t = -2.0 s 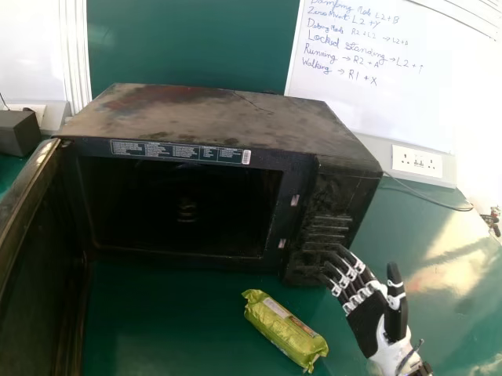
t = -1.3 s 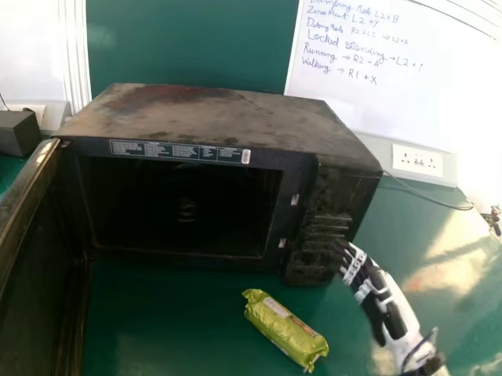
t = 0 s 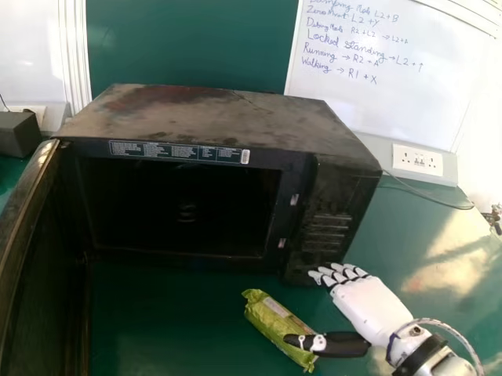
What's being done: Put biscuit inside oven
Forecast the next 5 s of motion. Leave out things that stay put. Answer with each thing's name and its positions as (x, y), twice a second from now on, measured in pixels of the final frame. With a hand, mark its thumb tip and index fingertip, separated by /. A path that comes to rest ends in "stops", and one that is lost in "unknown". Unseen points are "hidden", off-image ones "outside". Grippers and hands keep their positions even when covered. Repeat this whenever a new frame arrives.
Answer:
green biscuit packet: (285, 329) (285, 329) (285, 329) (285, 329) (285, 329) (284, 328) (283, 327) (282, 323) (285, 315) (290, 307) (284, 304)
right robot hand: (284, 338)/(307, 272) (277, 337)/(300, 278) (273, 338)/(296, 283) (272, 340)/(294, 286) (270, 341)/(292, 289) (268, 341)/(290, 290) (266, 341)/(287, 291) (264, 338)/(285, 293) (269, 325)/(291, 294) (278, 313)/(299, 293) (271, 309)/(293, 290)

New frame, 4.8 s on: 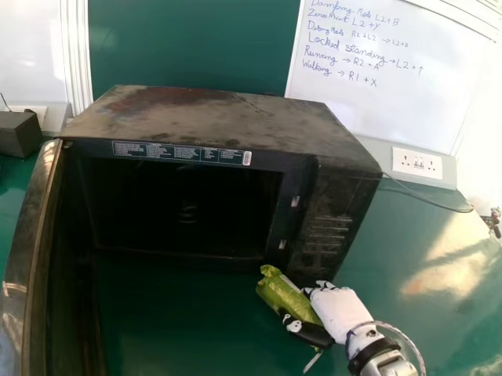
green biscuit packet: (292, 305) (273, 303) (254, 300) (237, 292) (227, 267) (212, 247) (203, 234) (193, 222) (189, 213) (192, 205) (195, 203)
right robot hand: (278, 310)/(300, 291) (260, 306)/(282, 287) (241, 302)/(265, 282) (224, 293)/(248, 274) (213, 269)/(236, 248) (198, 249)/(222, 227) (188, 236)/(212, 216) (178, 223)/(202, 205) (173, 212)/(198, 197) (177, 205)/(202, 192) (181, 202)/(206, 191)

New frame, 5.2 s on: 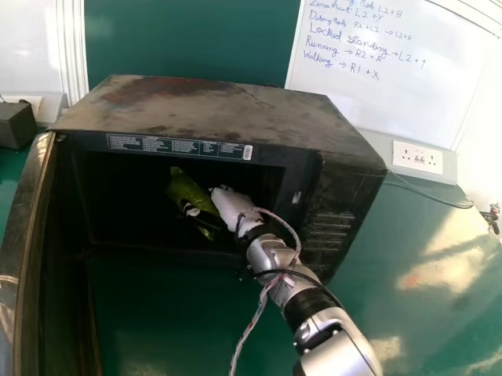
green biscuit packet: (195, 203) (193, 207) (190, 209) (188, 215) (188, 215) (189, 215) (192, 216) (189, 217) stops
black microwave oven door: (46, 277) (46, 277) (46, 277) (46, 277) (46, 277) (47, 276) (51, 276) (49, 280) (50, 282) (50, 282) (57, 283)
right robot hand: (181, 202)/(207, 191) (179, 207)/(203, 195) (176, 209)/(199, 196) (170, 214)/(191, 195) (165, 224)/(188, 191) (172, 224)/(192, 187) (192, 240)/(211, 195) (218, 258)/(233, 203) (270, 282)/(268, 224) (371, 290)/(329, 254) (401, 295)/(355, 273)

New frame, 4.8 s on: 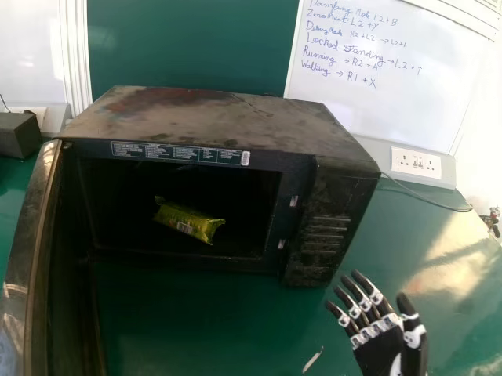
black microwave oven door: (50, 282) (67, 284) (84, 286) (109, 280) (142, 270) (165, 256) (176, 239) (180, 220) (180, 212) stops
left robot hand: outside outside (8, 374)/(50, 297) (25, 374)/(72, 295) (55, 374)/(110, 292) (87, 368)/(140, 281) (124, 348)/(161, 257) (158, 329)/(187, 241) (178, 312)/(205, 233) (184, 303)/(209, 229) (163, 309)/(189, 231)
right robot hand: (401, 294)/(353, 271) (400, 298)/(359, 276) (400, 302)/(364, 281) (400, 303)/(366, 283) (400, 303)/(366, 283) (399, 303)/(365, 283) (393, 304)/(361, 283) (387, 306)/(360, 284) (384, 308)/(359, 285) (382, 310)/(358, 286) (380, 313)/(355, 286)

